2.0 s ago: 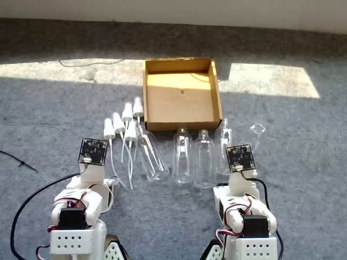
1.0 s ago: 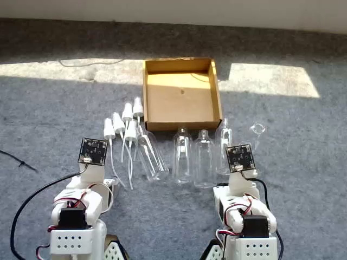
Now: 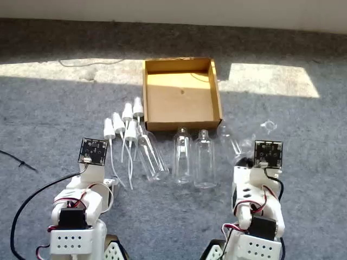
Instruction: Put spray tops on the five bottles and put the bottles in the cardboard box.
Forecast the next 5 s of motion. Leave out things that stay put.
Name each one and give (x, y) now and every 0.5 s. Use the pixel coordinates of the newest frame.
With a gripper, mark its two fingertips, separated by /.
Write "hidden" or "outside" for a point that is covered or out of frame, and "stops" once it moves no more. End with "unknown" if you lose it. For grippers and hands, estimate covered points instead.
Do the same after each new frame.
clear plastic bottle: (252, 146) (287, 167) (287, 169) (287, 170) (288, 168) (274, 199) (267, 198) (265, 196) (265, 197) (268, 181) hidden
right gripper: (245, 158)/(251, 158) (252, 154)/(258, 155) (279, 155)/(296, 162) (298, 165)/(319, 178) (301, 173)/(320, 191) (298, 181)/(313, 202) (296, 177)/(312, 198) (280, 176)/(297, 194) (272, 179)/(290, 197) (272, 171)/(293, 186) (280, 152)/(305, 155)

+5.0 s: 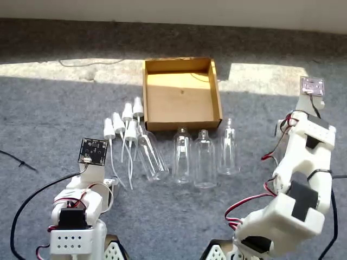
right gripper: (280, 152)/(305, 155) (279, 154)/(305, 153) (277, 163)/(303, 161) (275, 172)/(301, 170) (274, 177)/(300, 174) (274, 187)/(299, 179) (274, 188)/(298, 179) (274, 188)/(298, 180) (274, 192)/(296, 183) (273, 196)/(295, 187) (276, 158)/(300, 152)

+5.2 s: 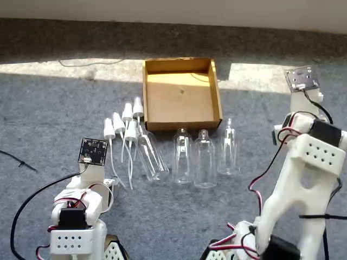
clear plastic bottle: hidden (262, 140) (249, 147) (238, 154) (233, 157) (233, 157) (233, 157) (219, 152) (204, 147) (198, 157) (198, 157)
white spray top: (111, 139) (111, 139) (111, 139) (111, 139) (111, 139) (110, 140) (104, 146) (107, 115) (111, 83) (179, 60) (197, 80)
left gripper: (98, 177)/(103, 177) (102, 177)/(107, 178) (65, 149)/(82, 151) (76, 132)/(96, 134) (92, 129)/(110, 131) (95, 131)/(110, 132) (98, 136)/(108, 136) (101, 102)/(117, 102) (105, 68)/(125, 67) (173, 40)/(193, 43) (194, 63)/(212, 68)
right gripper: (278, 132)/(304, 127) (246, 129)/(273, 125) (232, 138)/(259, 132) (223, 147)/(248, 140) (219, 151)/(244, 142) (219, 151)/(244, 142) (219, 151)/(244, 142) (203, 142)/(228, 132) (187, 134)/(212, 122) (181, 145)/(203, 131) (181, 145)/(204, 131)

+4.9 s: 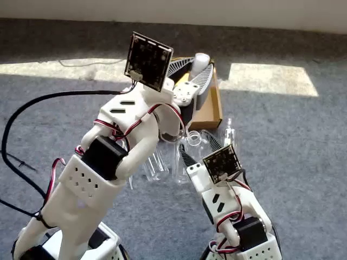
clear plastic bottle: (198, 157) (198, 157) (206, 153) (207, 151) (207, 149) (207, 148) (207, 148) (207, 148) (207, 149) (210, 151) (217, 149)
white spray top: (197, 75) (198, 100) (202, 118) (203, 118) (206, 118) (205, 115) (204, 115) (202, 116) (204, 124) (210, 131) (217, 130)
left gripper: (194, 58)/(213, 63) (193, 85)/(209, 88) (197, 104)/(211, 108) (193, 104)/(209, 109) (188, 105)/(205, 112) (184, 88)/(202, 96) (196, 76)/(217, 82) (184, 77)/(203, 84) (191, 88)/(207, 97) (207, 101)/(221, 112) (189, 85)/(205, 95)
right gripper: (181, 145)/(204, 131) (181, 146)/(204, 131) (188, 144)/(212, 130) (188, 142)/(213, 128) (190, 138)/(216, 124) (189, 136)/(216, 123) (188, 136)/(216, 123) (188, 136)/(216, 123) (188, 138)/(216, 125) (191, 139)/(219, 127) (198, 133)/(225, 123)

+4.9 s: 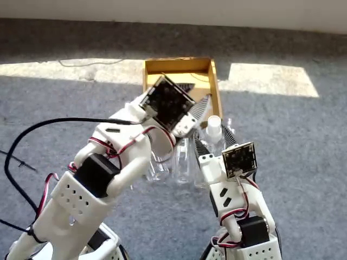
clear plastic bottle: (215, 152) (235, 129) (243, 93) (237, 67) (222, 60) (208, 52) (203, 52) (203, 57) (203, 62) stops
white spray top: (214, 134) (237, 109) (246, 72) (239, 45) (224, 37) (208, 28) (203, 29) (204, 34) (204, 40) (206, 39) (210, 39)
left gripper: (195, 84)/(210, 95) (153, 95)/(170, 100) (135, 106)/(153, 110) (133, 112)/(151, 118) stops
right gripper: (195, 135)/(222, 125) (218, 116)/(246, 110) (229, 77)/(256, 76) (224, 48)/(250, 49) (211, 41)/(235, 40) (198, 34)/(221, 32) (193, 35)/(216, 33) (193, 41)/(215, 38) (193, 46)/(215, 43) (193, 46)/(216, 43) (194, 47)/(218, 44)

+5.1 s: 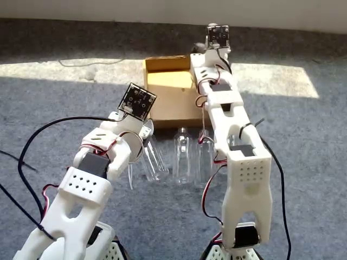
white spray top: (211, 38) (213, 38) (217, 35) (219, 33) (216, 33) (212, 34) (205, 36) (206, 36) (206, 36) (207, 35) (213, 34)
right gripper: (194, 47)/(219, 44) (195, 48)/(220, 45) (196, 42)/(222, 38) (196, 42)/(223, 37) (194, 42)/(221, 36) (191, 43)/(219, 37) (190, 48)/(218, 43) (191, 48)/(219, 43) (191, 47)/(219, 43) (192, 46)/(219, 41) (194, 46)/(222, 40)

